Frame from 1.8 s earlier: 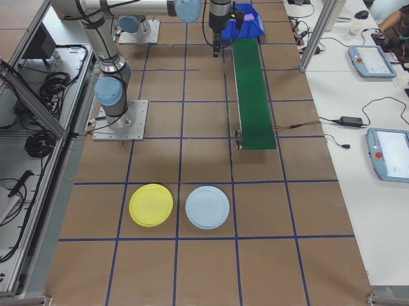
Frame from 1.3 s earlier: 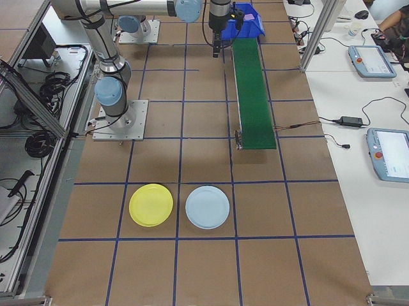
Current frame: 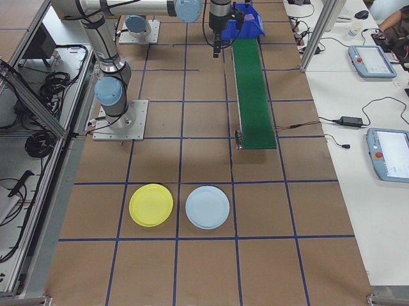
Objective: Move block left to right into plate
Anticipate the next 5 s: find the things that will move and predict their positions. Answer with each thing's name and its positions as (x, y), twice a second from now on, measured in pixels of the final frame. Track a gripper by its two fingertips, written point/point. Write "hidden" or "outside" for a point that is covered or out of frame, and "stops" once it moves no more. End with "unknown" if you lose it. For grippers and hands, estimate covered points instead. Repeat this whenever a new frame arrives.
purple block: (249, 17) (249, 17) (250, 17) (251, 16) (252, 15) (250, 23) (249, 32) (247, 41) (247, 46) (248, 50) (249, 54)
robot's left gripper: outside/(248, 8) (249, 10)/(252, 17) (251, 15)/(253, 23) (251, 20)/(252, 25) (253, 17)/(254, 21) (257, 1)/(257, 6) (252, 24)/(252, 28) (248, 34)/(248, 43) (250, 23)/(250, 32) outside/(247, 6) (240, 4)/(241, 12)
robot's right gripper: (216, 44)/(216, 57) (216, 44)/(216, 58) (216, 45)/(216, 59) (216, 46)/(216, 59) (216, 47)/(216, 60) (216, 47)/(216, 60) (216, 47)/(216, 61) (216, 47)/(216, 60) (216, 47)/(216, 60) (218, 51)/(220, 64) (231, 56)/(233, 69)

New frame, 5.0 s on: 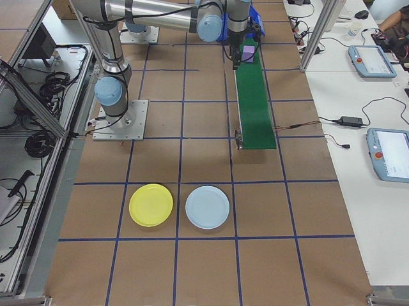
purple block: (249, 54) (249, 58) (249, 62) (250, 66) (250, 71) (251, 75) (251, 79) (252, 83) (253, 87) (254, 92) (256, 102)
yellow block: hidden hidden hidden hidden hidden (245, 11) (245, 23) (245, 30) (245, 36) (245, 41) hidden
robot's left gripper: (240, 5)/(241, 13) (239, 14)/(239, 22) (239, 16)/(238, 24) (236, 25)/(236, 30) (240, 20)/(239, 25) (249, 9)/(249, 14) (247, 27)/(247, 32) (242, 40)/(242, 45) (245, 41)/(244, 46) (248, 40)/(248, 49) (248, 27)/(248, 36)
robot's right gripper: (232, 56)/(234, 69) (240, 59)/(243, 73) (252, 60)/(254, 74) (254, 61)/(254, 76) (251, 67)/(250, 81) (253, 69)/(252, 84) (255, 71)/(253, 86) (256, 74)/(254, 88) (256, 80)/(255, 90) (254, 90)/(255, 94) (261, 96)/(262, 100)

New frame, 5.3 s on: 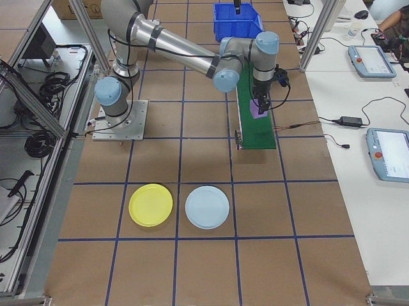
purple block: (258, 108) (241, 141) (224, 174) (211, 198) (204, 207) stops
yellow block: hidden hidden hidden (249, 59) (249, 63) (250, 67) (251, 72) (251, 76) (252, 80) (253, 84) (253, 88)
robot's left gripper: (240, 6)/(239, 14) outside outside outside outside stops
robot's right gripper: (258, 109)/(260, 113) (242, 144)/(244, 148) (224, 176)/(226, 181) (208, 188)/(212, 208) (207, 190)/(211, 210) (223, 163)/(228, 182) (241, 114)/(245, 130) (247, 88)/(248, 103) (250, 77)/(248, 92) (255, 75)/(252, 90) (256, 77)/(253, 91)

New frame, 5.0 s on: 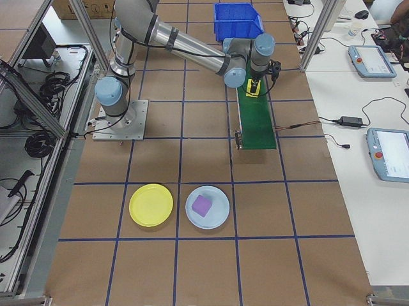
yellow block: (253, 89) (251, 94) (248, 100) (239, 113) (205, 159) (179, 185) (161, 192) (153, 195) stops
robot's right gripper: (256, 78)/(253, 91) (256, 88)/(255, 95) (256, 89)/(257, 95) (242, 110)/(244, 117) (209, 161)/(211, 169) (174, 182)/(174, 190) (158, 184)/(157, 195) (152, 184)/(151, 205) (156, 187)/(155, 208) (186, 170)/(188, 190) (207, 120)/(210, 138)

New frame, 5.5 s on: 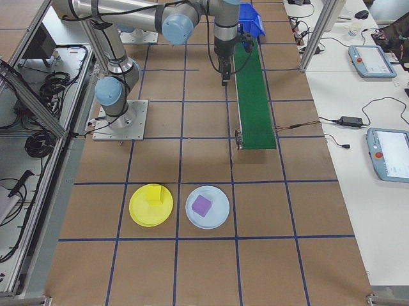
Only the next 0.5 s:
robot's right gripper: (221, 74)/(224, 88) (217, 42)/(218, 53)

